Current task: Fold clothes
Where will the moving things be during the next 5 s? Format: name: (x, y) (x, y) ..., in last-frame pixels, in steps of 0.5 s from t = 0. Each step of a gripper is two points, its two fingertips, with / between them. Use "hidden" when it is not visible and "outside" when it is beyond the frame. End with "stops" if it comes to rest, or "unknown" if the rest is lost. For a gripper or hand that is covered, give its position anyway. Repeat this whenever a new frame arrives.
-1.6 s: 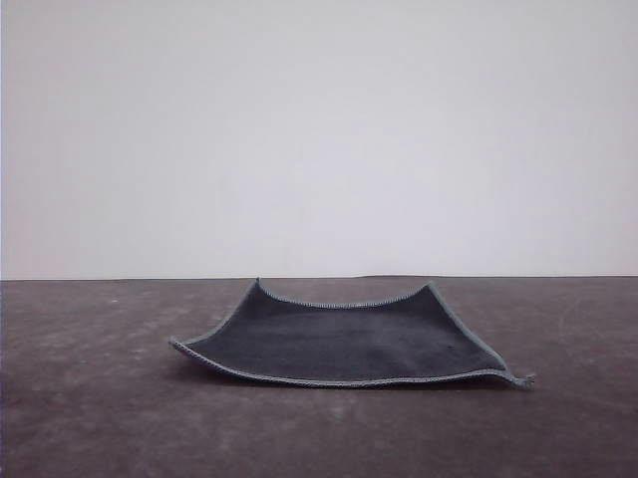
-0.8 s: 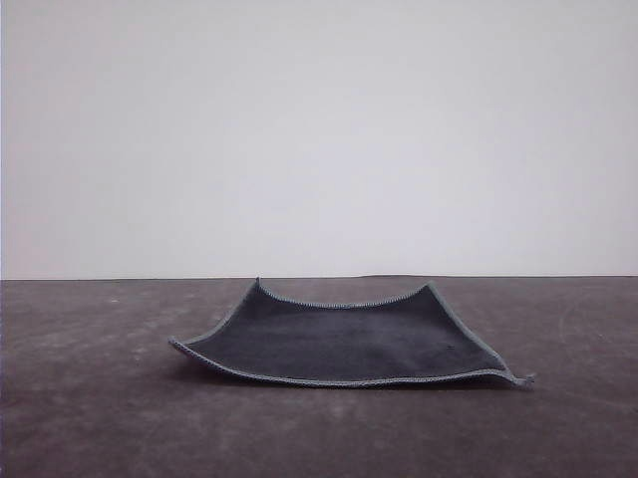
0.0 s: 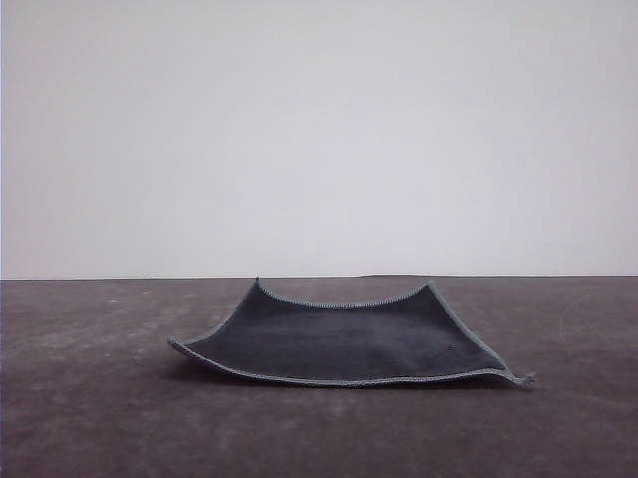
robot's left gripper: outside outside outside/(6, 101) outside/(27, 131) (99, 241)/(143, 216) (177, 274)/(213, 255) (227, 288)/(258, 272) (255, 300)/(284, 283) (274, 296)/(292, 285) (275, 289)/(275, 289) (271, 297)/(272, 297)
robot's right gripper: outside outside outside (616, 159)/outside (498, 236)/(531, 258) (441, 266)/(468, 285) (422, 269)/(446, 286) (411, 293)/(433, 312) (414, 299)/(422, 306) (418, 303)/(418, 303) (415, 300)/(415, 300)

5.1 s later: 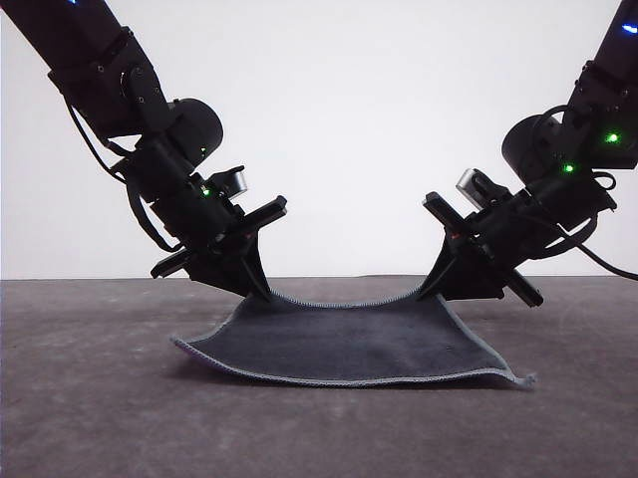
grey and purple cloth: (348, 341) (346, 332) (344, 325) (345, 328) (346, 336) (341, 351) (341, 351) (341, 351) (341, 351) (337, 349) (309, 340)
robot's left gripper: (270, 299)/(271, 299) (263, 270)/(263, 270) (242, 279)/(242, 279) (229, 275)/(230, 275) (232, 286)/(239, 283) (173, 205)/(203, 187) (17, 116)/(50, 99) outside stops
robot's right gripper: (415, 299)/(415, 299) (415, 287)/(415, 287) (415, 274)/(415, 274) (435, 279)/(435, 280) (449, 294)/(467, 307) (466, 206)/(485, 224) (506, 214)/(531, 235) (506, 268)/(543, 294) (456, 336)/(488, 366) (458, 362)/(458, 362) (417, 295)/(417, 295)

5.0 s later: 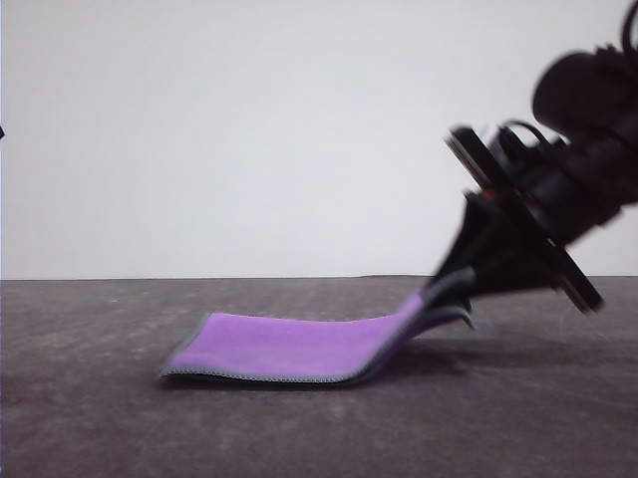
grey and purple cloth: (311, 341) (280, 333) (255, 331) (247, 342) stops
robot's right gripper: (417, 295)/(417, 295) (288, 269)/(288, 269) (194, 273)/(223, 305) (287, 222)/(319, 246) (440, 187)/(471, 198) (483, 192)/(514, 209) (496, 196)/(497, 197) stops

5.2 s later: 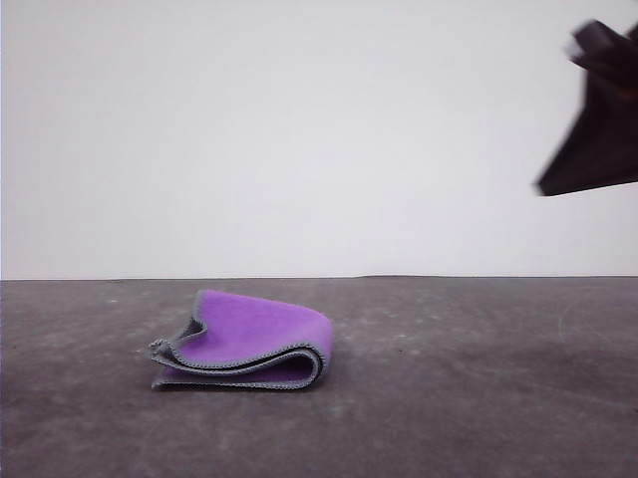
robot's right gripper: (527, 190)/(528, 190) outside outside stops

